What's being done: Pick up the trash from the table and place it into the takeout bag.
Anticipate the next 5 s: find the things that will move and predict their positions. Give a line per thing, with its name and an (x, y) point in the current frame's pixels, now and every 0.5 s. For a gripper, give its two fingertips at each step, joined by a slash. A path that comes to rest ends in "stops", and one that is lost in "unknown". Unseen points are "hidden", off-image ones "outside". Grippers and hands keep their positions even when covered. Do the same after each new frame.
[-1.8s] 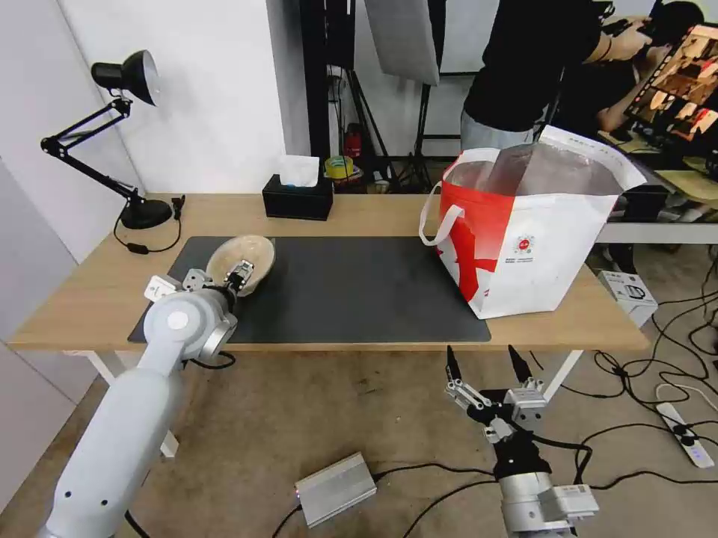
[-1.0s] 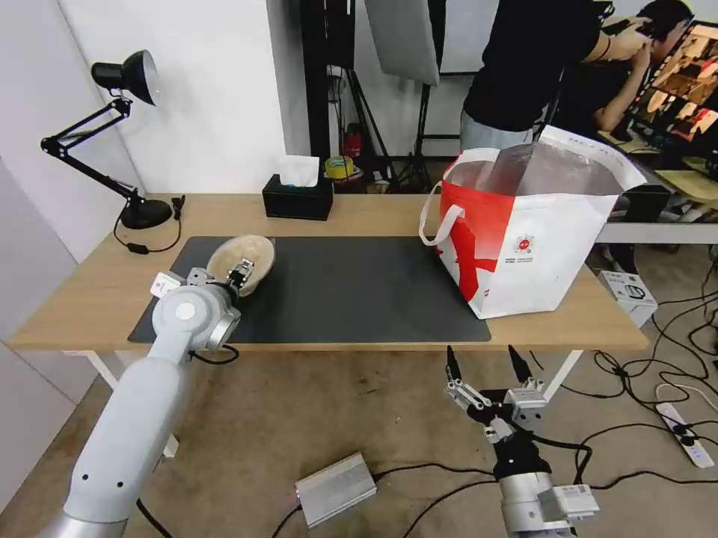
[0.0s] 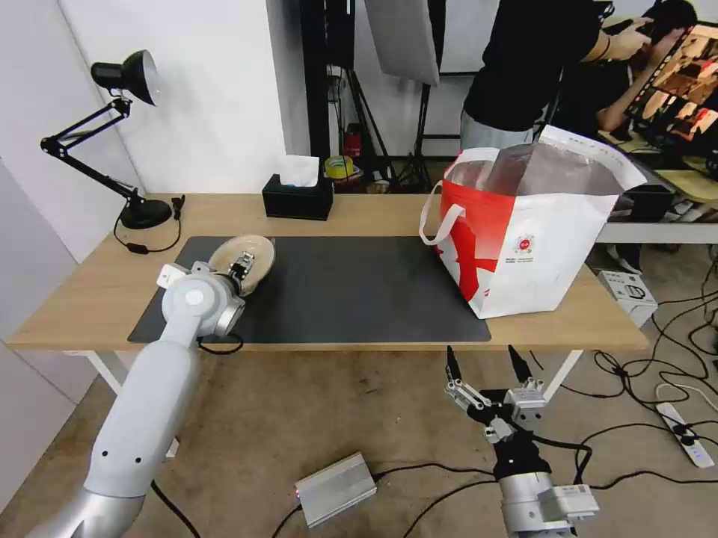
beige paper bowl: (241, 266) (250, 259) (256, 253) (263, 237) (282, 205) (314, 176) (353, 150) (375, 145) (412, 140) (440, 133) (465, 133)
robot's left gripper: (234, 295)/(251, 258) (241, 283)/(249, 266) (245, 273)/(245, 273) (248, 265)/(248, 265) (261, 235)/(261, 235) (298, 198)/(298, 198) (338, 174)/(338, 174) (355, 169)/(355, 169) (380, 167)/(380, 167) (416, 157)/(416, 157) (442, 152)/(442, 152)

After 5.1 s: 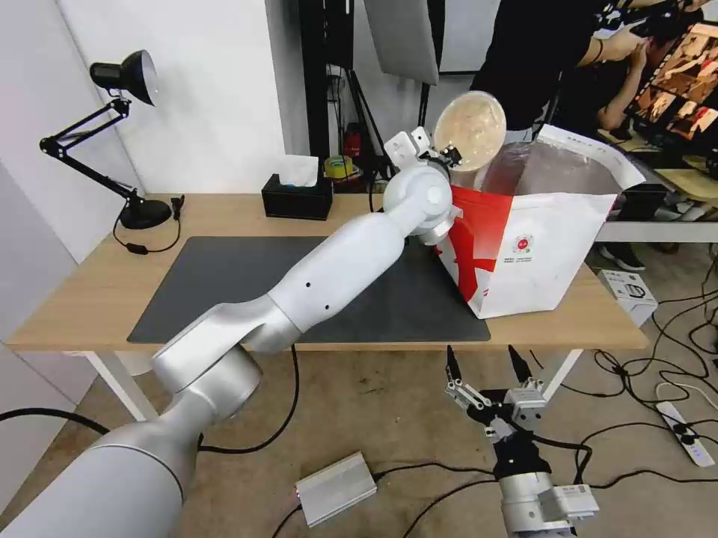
beige paper bowl: (470, 133) (480, 149) (490, 161) (495, 165) (497, 186) hidden hidden hidden hidden hidden hidden
robot's left gripper: (446, 154)/(446, 154) (454, 168)/(454, 168) (464, 179)/(464, 179) (467, 179)/(467, 179) (453, 178)/(478, 177) (441, 177)/(487, 175) (431, 147)/(481, 143) (404, 121)/(458, 117) (368, 133)/(422, 130) (310, 158)/(362, 154) (275, 194)/(327, 191)

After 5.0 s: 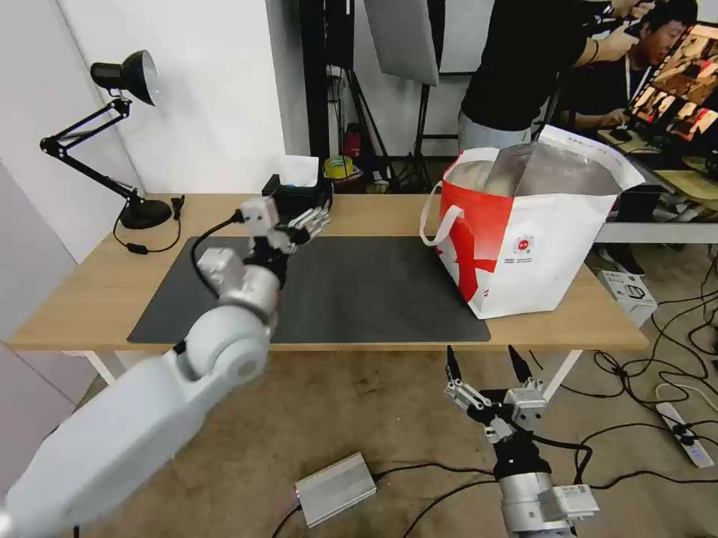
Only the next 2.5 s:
robot's left gripper: (275, 194)/(327, 191) (244, 217)/(298, 211) (234, 256)/(292, 253) (211, 293)/(276, 291) (209, 329)/(278, 327) (201, 354)/(272, 348)

